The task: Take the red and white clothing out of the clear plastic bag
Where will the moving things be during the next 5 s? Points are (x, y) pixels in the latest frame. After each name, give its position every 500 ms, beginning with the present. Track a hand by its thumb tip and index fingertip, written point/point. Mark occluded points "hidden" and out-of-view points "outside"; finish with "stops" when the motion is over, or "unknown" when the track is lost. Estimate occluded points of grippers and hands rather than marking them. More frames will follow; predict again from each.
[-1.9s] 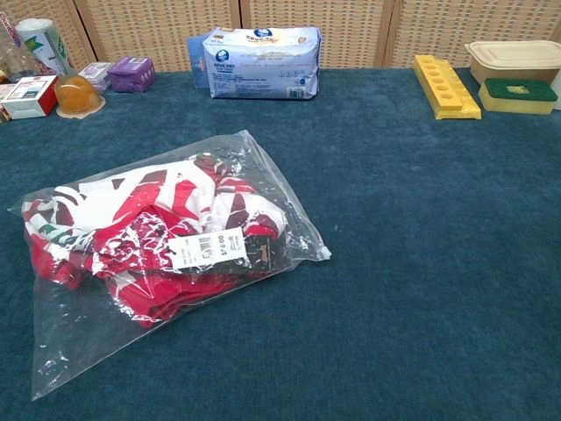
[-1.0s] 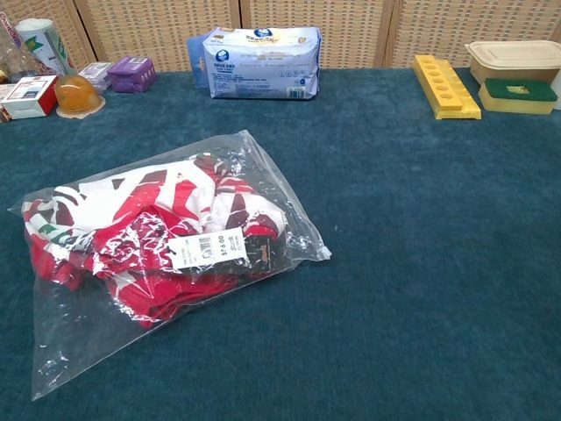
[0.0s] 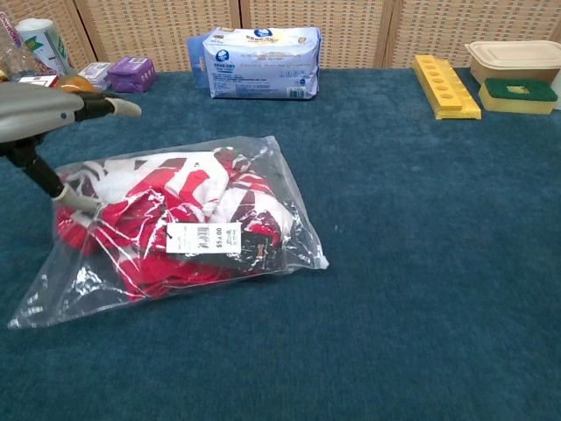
clear plastic bag: (177, 227) (199, 196) (202, 197) (202, 197) (198, 198) (197, 178) (229, 140) (242, 76) (245, 70) (246, 66) (298, 79)
red and white clothing: (174, 218) (202, 191) (204, 192) (205, 192) (203, 193) (193, 183) (217, 145) (228, 69) (231, 64) (232, 61) (283, 77)
left robot hand: (97, 207)/(139, 112) (136, 138)/(178, 57) (123, 148)/(183, 69) (167, 169)/(232, 106) (187, 185)/(242, 136) (210, 173)/(234, 133) (235, 128)/(247, 86) (224, 50)/(231, 9) (221, 34)/(228, 4) (219, 23)/(226, 0) (268, 37)/(272, 0)

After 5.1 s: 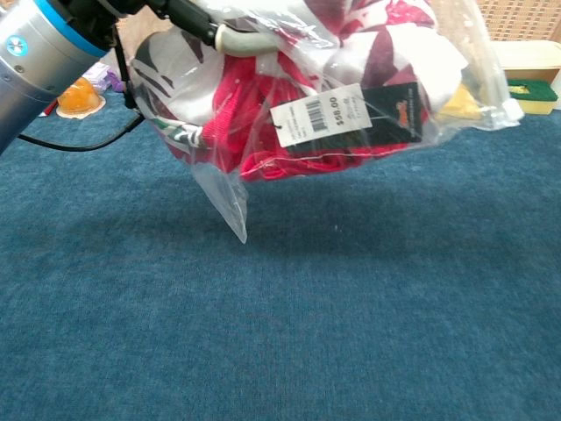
clear plastic bag: (311, 82) (365, 92) (386, 95) (397, 96) (402, 96) (406, 96) (409, 96) (410, 103) (412, 127) (410, 153) (410, 162)
red and white clothing: (296, 81) (346, 91) (367, 94) (380, 97) (391, 98) (397, 100) (404, 101) (407, 107) (408, 132) (408, 160) (408, 170)
left robot hand: (280, 41)/(284, 0) (335, 55)/(339, 4) (358, 59)/(363, 8) (377, 63)/(382, 12) (396, 63)/(398, 12) (408, 62)/(407, 11) (416, 58)/(412, 8) (409, 67)/(407, 7) (375, 97)/(395, 16) (306, 127)/(358, 35) (204, 147)/(250, 84)
right robot hand: outside outside (526, 49)/(548, 0) (493, 58)/(506, 0) (470, 61)/(476, 0) (457, 47)/(458, 0) (441, 31)/(442, 0) (430, 30)/(432, 6) (430, 58)/(430, 30) (433, 93)/(434, 63) (431, 102)/(433, 74)

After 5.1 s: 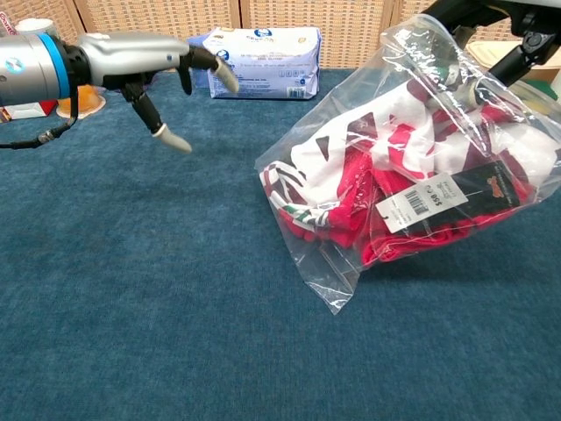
clear plastic bag: (410, 163) (410, 167) (416, 166) (418, 162) (400, 157) (309, 141) (213, 138) (176, 157) (179, 172) stops
red and white clothing: (408, 171) (408, 174) (414, 173) (416, 171) (400, 166) (365, 137) (395, 118) (476, 152) (501, 175) stops
left robot hand: (190, 150)/(236, 90) (236, 177)/(269, 134) (275, 172)/(289, 148) (283, 157)/(288, 149) (262, 143)/(264, 134) (162, 104)/(161, 94) (75, 86)/(77, 72) (47, 100)/(59, 74) (36, 120)/(67, 35) outside outside
right robot hand: (430, 103)/(433, 75) (433, 110)/(434, 83) (441, 109)/(440, 82) (446, 107)/(444, 80) (439, 100)/(438, 73) (447, 77)/(449, 50) (493, 59)/(489, 31) (547, 61)/(519, 23) (559, 57)/(532, 4) outside outside

